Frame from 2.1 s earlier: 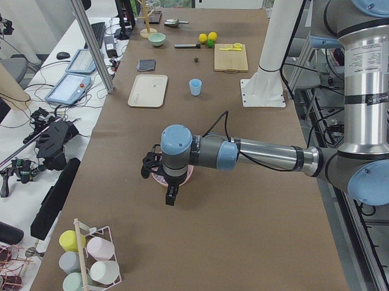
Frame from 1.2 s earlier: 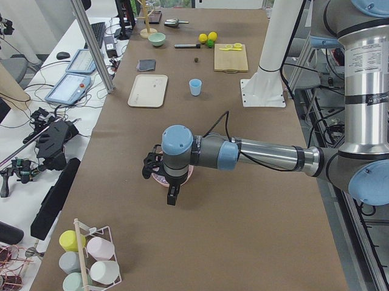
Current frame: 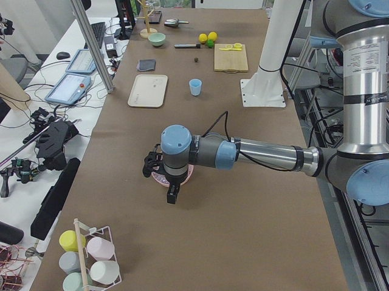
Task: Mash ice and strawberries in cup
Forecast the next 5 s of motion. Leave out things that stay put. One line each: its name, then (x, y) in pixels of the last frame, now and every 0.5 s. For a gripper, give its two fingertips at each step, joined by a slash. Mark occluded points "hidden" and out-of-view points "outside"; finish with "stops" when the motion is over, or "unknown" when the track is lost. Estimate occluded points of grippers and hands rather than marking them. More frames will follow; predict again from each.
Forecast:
robot's left gripper: (173, 200)/(179, 179) (174, 200)/(180, 179) (170, 193)/(178, 173) (168, 178)/(176, 161) (162, 170)/(173, 157) (159, 168)/(170, 157) (157, 170)/(168, 158) (159, 170)/(169, 159) (160, 171)/(170, 161) (161, 173)/(169, 164) (162, 172)/(168, 166)

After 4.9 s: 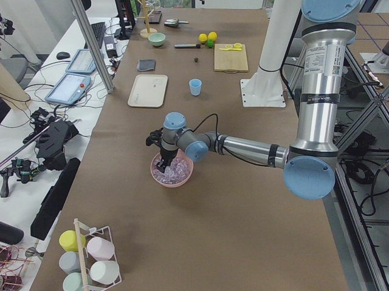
clear ice cube: (166, 169) (166, 169) (166, 164) (171, 142) (177, 117) (184, 97) (190, 87) (193, 85) (195, 83) hidden hidden
robot's left gripper: (162, 172)/(168, 166) (164, 171)/(167, 167) (164, 165)/(167, 161) (165, 147)/(168, 143) (170, 118)/(172, 114) (183, 96)/(184, 92) (189, 85)/(190, 81) (192, 84)/(193, 80) (193, 83)/(194, 80) (193, 83)/(193, 79) (188, 89)/(190, 78)

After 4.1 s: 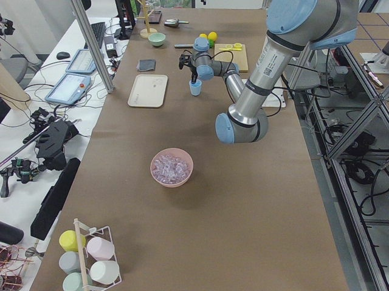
robot's left gripper: (193, 84)/(194, 80) (192, 84)/(193, 79) (186, 91)/(189, 80) (178, 109)/(182, 97) (181, 135)/(181, 121) (183, 152)/(181, 138) (182, 160)/(181, 146) (180, 168)/(179, 154) (179, 172)/(178, 160) (176, 174)/(175, 163) (176, 173)/(175, 163)
robot's right gripper: (205, 4)/(202, 2) (204, 4)/(202, 1) (201, 5)/(198, 2) (198, 7)/(195, 5) stops

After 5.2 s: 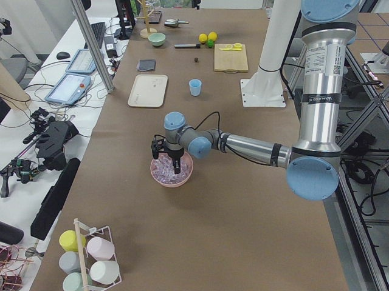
clear ice cube: (179, 172) (179, 172) (179, 172) (177, 162) (174, 143) (172, 125) (175, 108) (185, 92) (191, 81) hidden hidden
robot's left gripper: (177, 173)/(176, 163) (177, 174)/(176, 164) (178, 174)/(177, 166) (178, 173)/(177, 168) (176, 161)/(175, 156) (169, 135)/(169, 130) (177, 103)/(177, 98) (190, 86)/(190, 82) (191, 82)/(192, 78) stops

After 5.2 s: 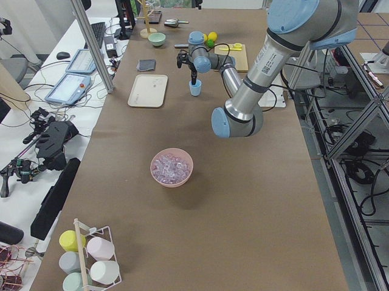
robot's left gripper: (193, 85)/(194, 77) (183, 95)/(185, 83) (172, 123)/(177, 111) (172, 151)/(175, 137) (175, 165)/(173, 151) (176, 173)/(173, 158) (175, 177)/(173, 163) (174, 179)/(172, 166) (173, 178)/(172, 169) (171, 175)/(171, 171) (171, 173)/(170, 169)

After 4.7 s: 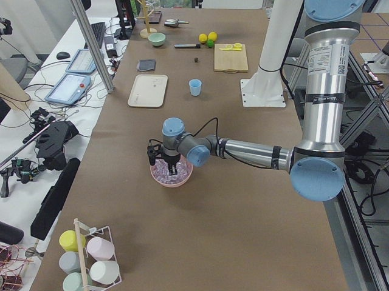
clear ice cube: (173, 172) (174, 167) (175, 161) (178, 149) (181, 137) (182, 119) (190, 97) (192, 91) (194, 86) (196, 81) hidden
robot's left gripper: (171, 175)/(170, 170) (171, 172)/(171, 168) (172, 164)/(172, 159) (174, 153)/(173, 149) (180, 139)/(180, 135) (182, 120)/(182, 116) (190, 98)/(191, 95) (193, 88)/(193, 84) (195, 85)/(196, 81) (196, 82)/(196, 78) (196, 82)/(196, 77)

